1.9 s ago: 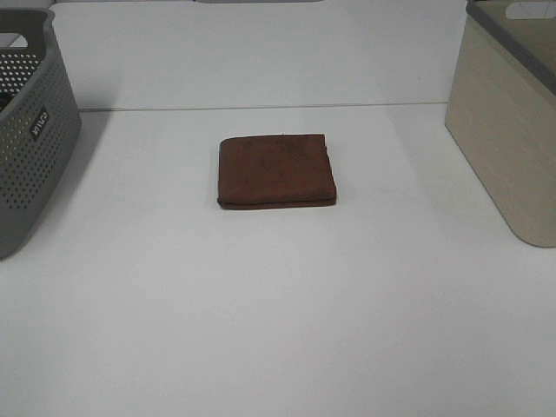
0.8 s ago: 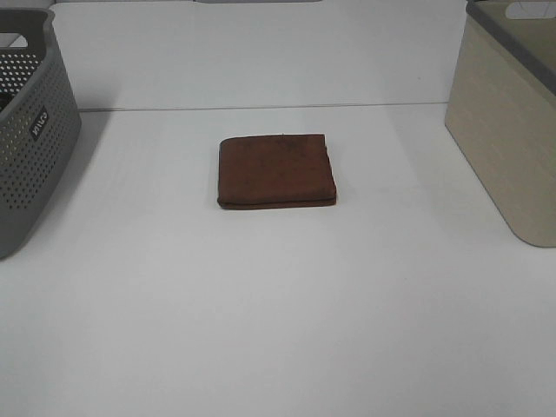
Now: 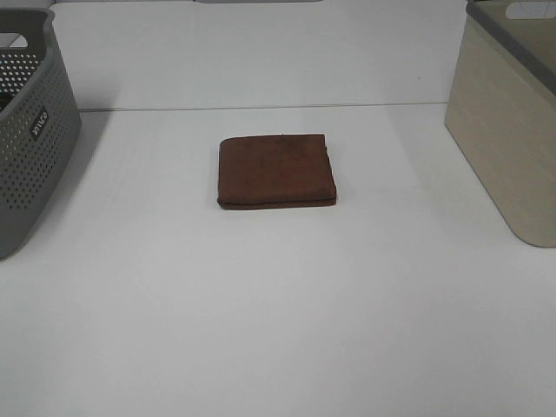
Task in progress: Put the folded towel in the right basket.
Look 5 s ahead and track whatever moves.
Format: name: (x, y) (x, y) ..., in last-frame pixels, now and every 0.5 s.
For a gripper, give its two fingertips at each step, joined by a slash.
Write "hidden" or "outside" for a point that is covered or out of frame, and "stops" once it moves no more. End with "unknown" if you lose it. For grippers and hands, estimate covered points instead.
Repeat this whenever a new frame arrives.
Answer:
black robot gripper: outside outside outside outside outside outside outside (348, 41)/(398, 39) (317, 108)/(360, 115) (306, 155)/(342, 165) (304, 163)/(332, 167)

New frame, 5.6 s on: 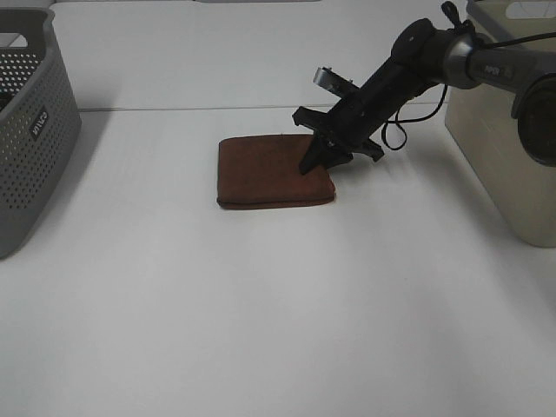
folded brown towel: (275, 171) (324, 78) (423, 15) (532, 3) hidden hidden hidden hidden hidden hidden hidden
black robot gripper: (302, 173)/(321, 169) (332, 57)/(344, 55) outside outside outside outside outside outside outside outside outside

